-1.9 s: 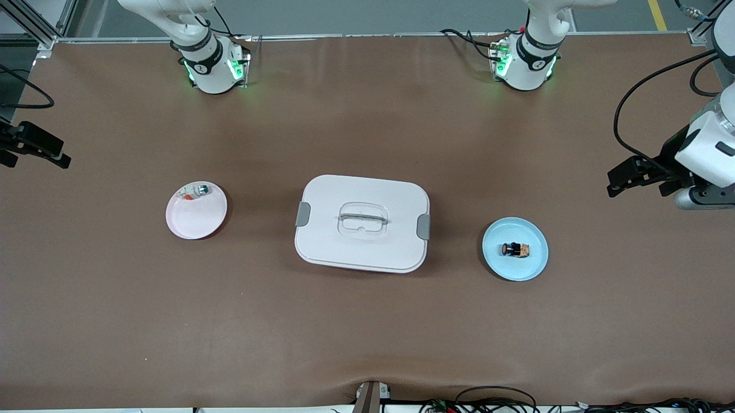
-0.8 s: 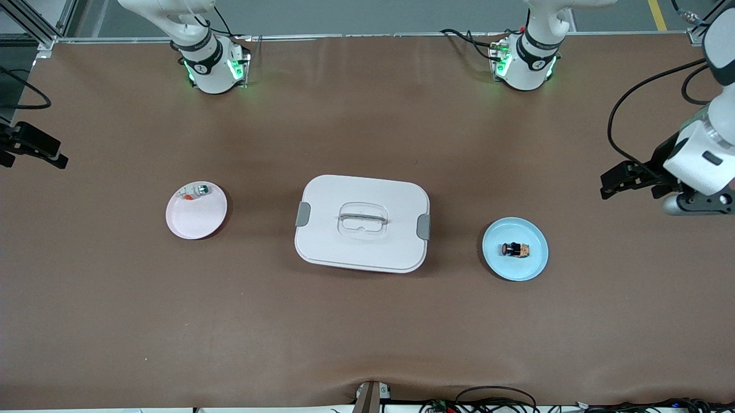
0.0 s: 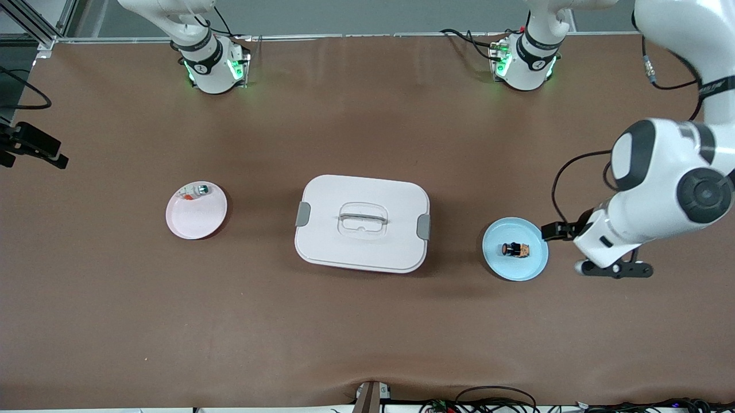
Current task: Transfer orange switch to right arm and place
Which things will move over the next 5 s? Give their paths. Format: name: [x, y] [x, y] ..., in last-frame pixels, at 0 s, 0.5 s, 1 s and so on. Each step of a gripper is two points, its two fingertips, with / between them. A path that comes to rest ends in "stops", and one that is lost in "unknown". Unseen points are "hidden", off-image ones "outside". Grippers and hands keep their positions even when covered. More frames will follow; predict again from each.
orange and black switch: [516, 249] [516, 249] [516, 249] [516, 249] [516, 249] [516, 249] [516, 249] [516, 249] [516, 249] [525, 239] [533, 227]
robot's left gripper: [546, 238]/[585, 239] [519, 252]/[554, 254] [508, 251]/[541, 253] [504, 252]/[535, 254] [501, 251]/[531, 253] [499, 249]/[529, 251] [498, 247]/[528, 250] [499, 247]/[526, 250] [500, 248]/[522, 250] [510, 242]/[533, 242] [520, 228]/[545, 223]

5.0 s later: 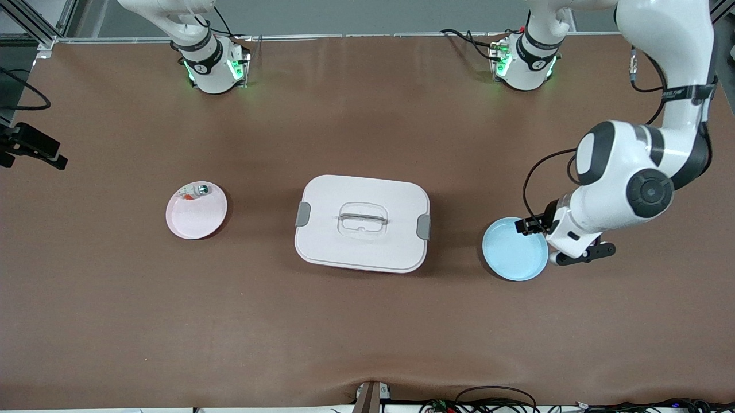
orange and black switch: [533, 226] [532, 204] [500, 181] [469, 177] [438, 174] [400, 179] [360, 180] [332, 180] stops
robot's left gripper: [520, 227]/[545, 222] [521, 207]/[545, 195] [481, 194]/[500, 176] [447, 194]/[462, 171] [423, 199]/[433, 171] [391, 208]/[394, 177] [351, 208]/[351, 178] [324, 208]/[324, 179] stops
robot's right gripper: [14, 163]/[63, 165] [13, 163]/[63, 165] [14, 163]/[63, 165] [15, 165]/[63, 167] [14, 165]/[62, 167] [39, 167]/[87, 165] [110, 170]/[145, 161] [222, 178]/[254, 169] [261, 177]/[290, 167] [285, 184]/[316, 172] [302, 193]/[332, 182]

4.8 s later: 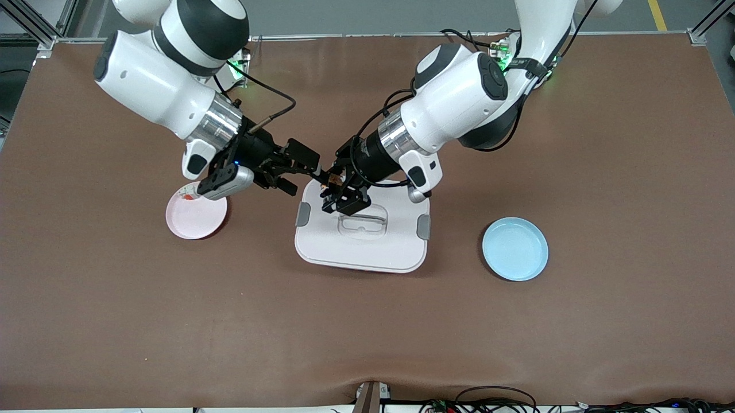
orange and black switch: [331, 180] [330, 180] [330, 180] [330, 180] [330, 180] [330, 180] [330, 182] [319, 196] [302, 214] [245, 218] [214, 222]
robot's left gripper: [325, 209]/[324, 180] [325, 209]/[324, 180] [325, 209]/[324, 180] [325, 209]/[324, 180] [325, 209]/[325, 180] [326, 210]/[325, 181] [327, 212]/[327, 178] [329, 214]/[328, 176] [336, 219]/[336, 182] [365, 227]/[364, 191] [397, 220]/[404, 187]
robot's right gripper: [297, 192]/[327, 181] [314, 188]/[345, 177] [317, 188]/[346, 177] [322, 188]/[346, 178] [332, 191]/[345, 186] [333, 191]/[345, 187] [335, 192]/[346, 188] [329, 199]/[340, 192] [298, 211]/[309, 201] [233, 219]/[241, 207] [198, 224]/[205, 212]

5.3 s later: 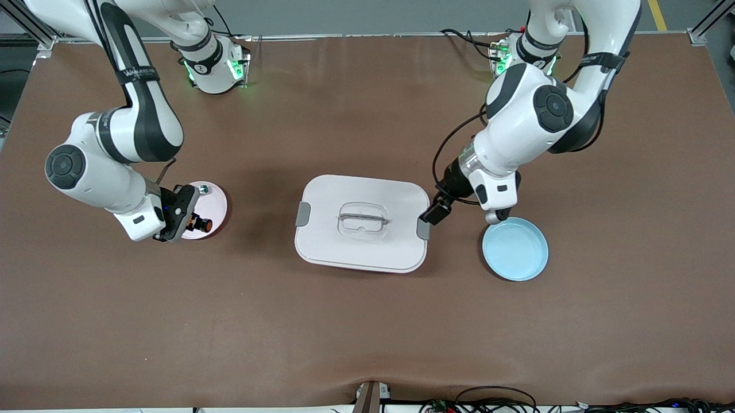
robot's left gripper: [422, 218]/[436, 190] [464, 220]/[484, 195] [495, 216]/[527, 203] [530, 219]/[566, 218] [566, 221]/[606, 220] [596, 209]/[639, 209] [598, 207]/[641, 207] [592, 207]/[636, 207] [591, 208]/[635, 207] [603, 200]/[648, 200] [613, 183]/[660, 182]
robot's right gripper: [189, 229]/[195, 217] [188, 223]/[193, 212] [193, 215]/[197, 205] [181, 217]/[185, 207] [182, 220]/[186, 210] [189, 221]/[192, 211] [192, 220]/[195, 210] [188, 229]/[195, 207] [181, 228]/[190, 199] [159, 216]/[178, 188] [109, 192]/[142, 170]

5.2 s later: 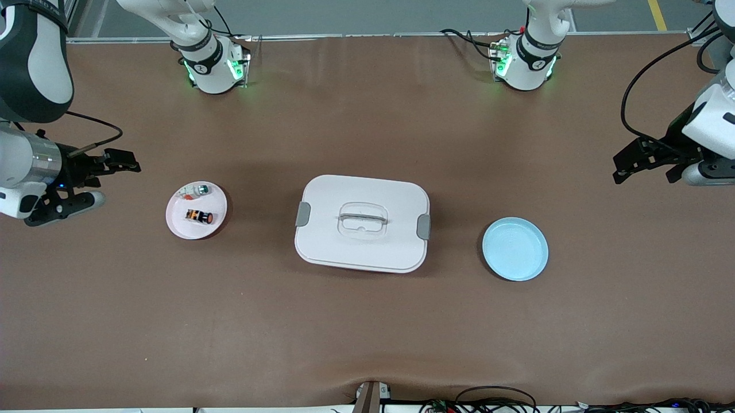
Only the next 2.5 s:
robot's right gripper: [100, 181]/[137, 167] [75, 177]/[117, 170] [23, 174]/[70, 170] [22, 168]/[69, 170] [21, 160]/[68, 161] [20, 156]/[68, 157]

